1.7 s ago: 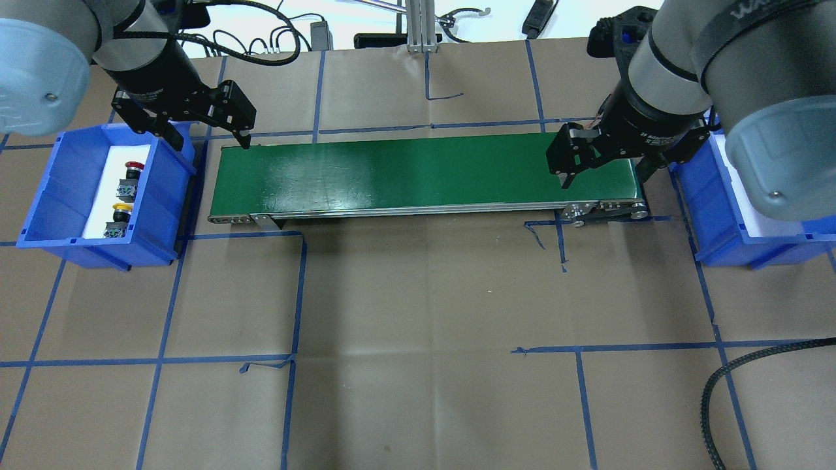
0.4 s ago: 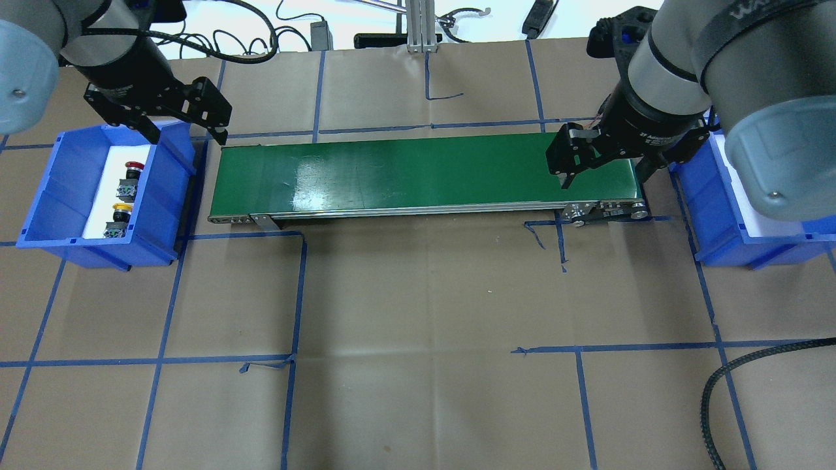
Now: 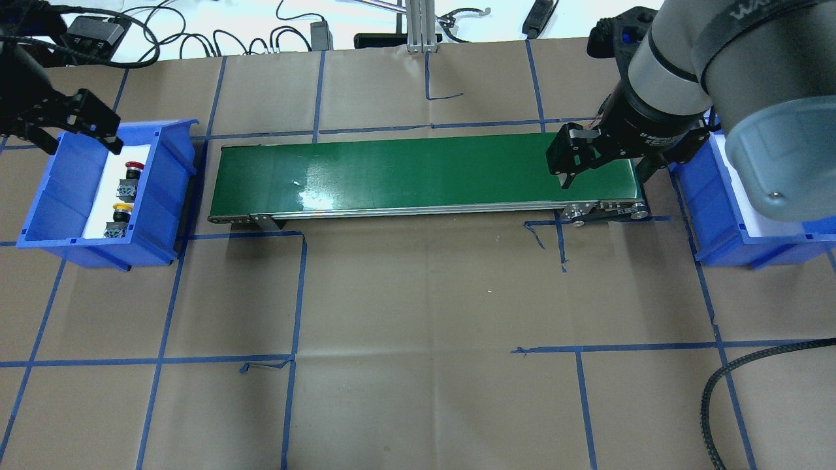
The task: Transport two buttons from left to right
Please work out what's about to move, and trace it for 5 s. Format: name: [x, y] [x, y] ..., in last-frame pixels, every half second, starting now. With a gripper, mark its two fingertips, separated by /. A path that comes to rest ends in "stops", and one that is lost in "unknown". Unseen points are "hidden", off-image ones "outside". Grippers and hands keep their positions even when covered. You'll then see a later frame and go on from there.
yellow-capped push button: [118, 221] [118, 221] [118, 221] [118, 221] [114, 218] [98, 209] [82, 200] [60, 175] [83, 154] [192, 149] [262, 156]
robot's left gripper: [59, 150]/[119, 149] [2, 179]/[56, 178] [36, 192]/[85, 192] [83, 216]/[126, 216] [98, 227]/[139, 226] [110, 228]/[134, 227] [88, 207]/[109, 207] [50, 175]/[73, 175] [108, 147]/[131, 147] [216, 142]/[238, 140] [268, 163]/[289, 161]

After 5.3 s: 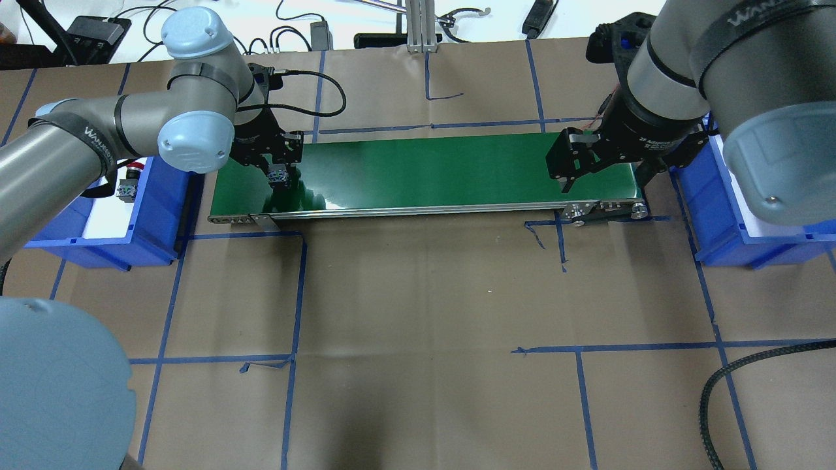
yellow-capped push button: [280, 170] [293, 175] [307, 173] [320, 171] [333, 171] [345, 171] [357, 169] [371, 168] [382, 168] [395, 168] [408, 167]
red-capped push button: [129, 181] [129, 181] [129, 181] [129, 181] [129, 181] [129, 181] [129, 181] [129, 181] [129, 181] [127, 180] [100, 162]
robot's left gripper: [272, 172]/[293, 171] [255, 160]/[295, 157] [224, 138]/[276, 134] [176, 130]/[233, 126] [103, 134]/[157, 130] [58, 136]/[108, 136] [53, 144]/[98, 145] [85, 164]/[128, 164] [110, 184]/[150, 185] [123, 186]/[142, 186] [98, 168]/[118, 169]
robot's right gripper: [565, 185]/[635, 180] [565, 185]/[635, 181] [565, 185]/[635, 180] [565, 185]/[635, 180] [565, 185]/[635, 180] [565, 185]/[635, 180] [565, 186]/[635, 181] [566, 184]/[636, 179] [564, 177]/[633, 172] [555, 167]/[621, 163] [552, 167]/[616, 163]

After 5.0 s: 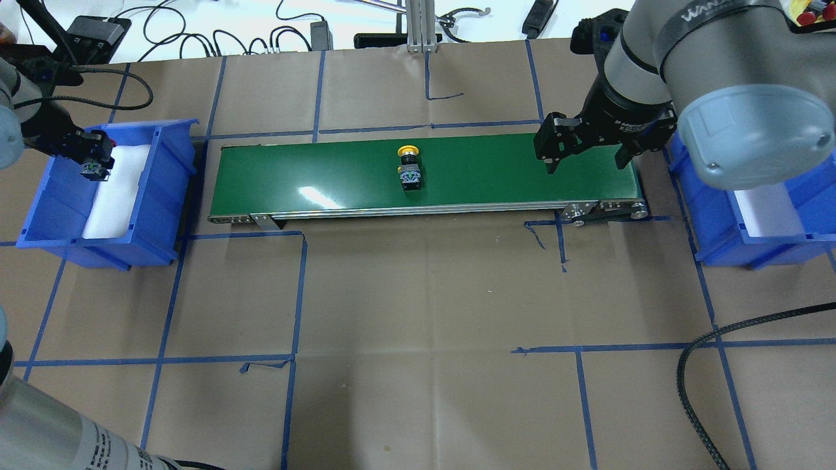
yellow-capped push button: [409, 167] [421, 167] [434, 166] [447, 165] [460, 164] [472, 164] [485, 163] [498, 163] [507, 162] [520, 163] [551, 154]
red-capped push button: [98, 161] [76, 144] [140, 134] [207, 141] [241, 156] [250, 166] [257, 172] [267, 174] [275, 173] [288, 172] [301, 172]
robot's left gripper: [94, 166]/[114, 167] [63, 149]/[86, 150] [132, 138]/[155, 137] [210, 144]/[233, 143] [235, 162]/[257, 160] [242, 171]/[264, 169] [244, 173]/[265, 172] [226, 164]/[271, 160] [201, 157]/[253, 152] [174, 167]/[236, 163] [174, 170]/[237, 166]
robot's right gripper: [551, 167]/[615, 163] [550, 169]/[614, 165] [549, 171]/[612, 167] [545, 159]/[606, 155] [544, 140]/[606, 137] [541, 143]/[600, 140] [524, 126]/[577, 124] [511, 112]/[560, 112] [511, 135]/[559, 135] [512, 148]/[559, 149] [511, 165]/[557, 165]

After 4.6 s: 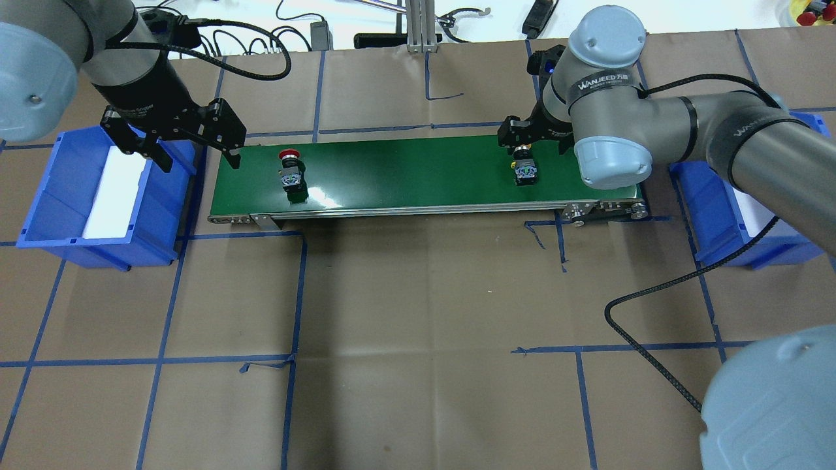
yellow-capped push button: [524, 163] [559, 151] [594, 139] [641, 128] [754, 135] [791, 172] [769, 193] [762, 199] [755, 204] stops
red-capped push button: [291, 172] [304, 171] [316, 171] [328, 170] [339, 169] [351, 168] [361, 168] [373, 168] [385, 167] [396, 167] [407, 166]
robot's right gripper: [512, 150]/[559, 150] [513, 167]/[557, 167] [540, 161]/[561, 160] [621, 129]/[645, 130] [753, 134]/[779, 130] [778, 184]/[800, 179] [750, 207]/[770, 203] [745, 212]/[763, 209] [736, 215]/[761, 211] [738, 206]/[781, 199] [772, 158]/[823, 154]

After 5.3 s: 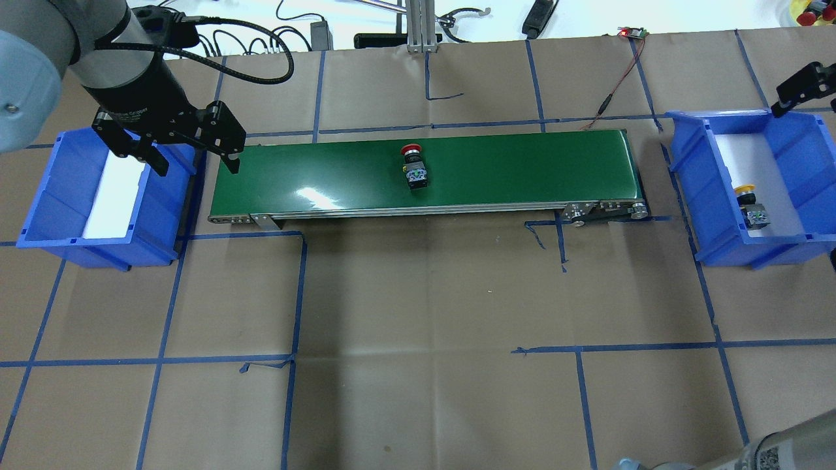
red-capped push button: [414, 166] [425, 165] [437, 164] [448, 164] [460, 163] [468, 163] [483, 163] [494, 163] [508, 162] [546, 156] [624, 138]
robot's right gripper: [778, 111]/[833, 107] [701, 61]/[758, 50] [602, 60]/[662, 51] [544, 87]/[606, 83] [521, 109]/[578, 110] [505, 123]/[557, 125] [499, 135]/[548, 138] [497, 146]/[544, 148] [494, 158]/[540, 161] [500, 168]/[535, 169] [524, 160]/[545, 159]

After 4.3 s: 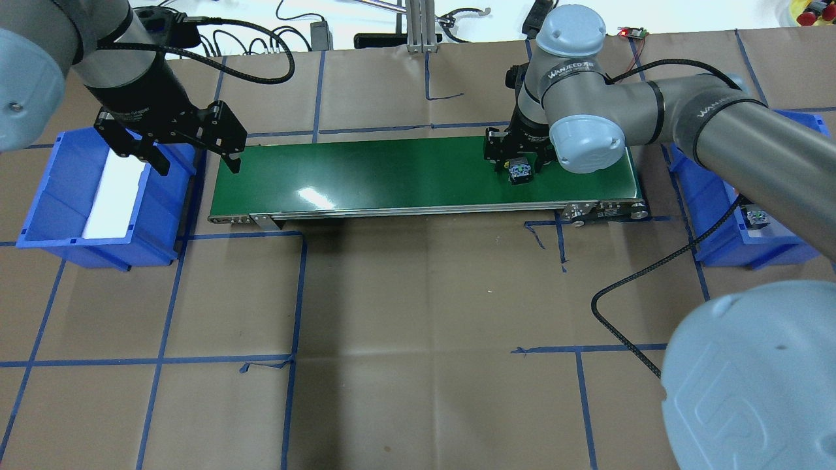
red-capped push button: [519, 162] [596, 145] [674, 127] [754, 113] [795, 122] [775, 135] [747, 152] [738, 158] stops
robot's right gripper: [496, 165]/[538, 167] [513, 167]/[533, 167] [580, 137]/[603, 136] [737, 120]/[763, 116] [787, 133]/[811, 129] [755, 147]/[777, 144] [731, 164]/[750, 161] [726, 168]/[745, 165] [715, 159]/[751, 155] [744, 126]/[791, 119] [765, 93]/[820, 86]

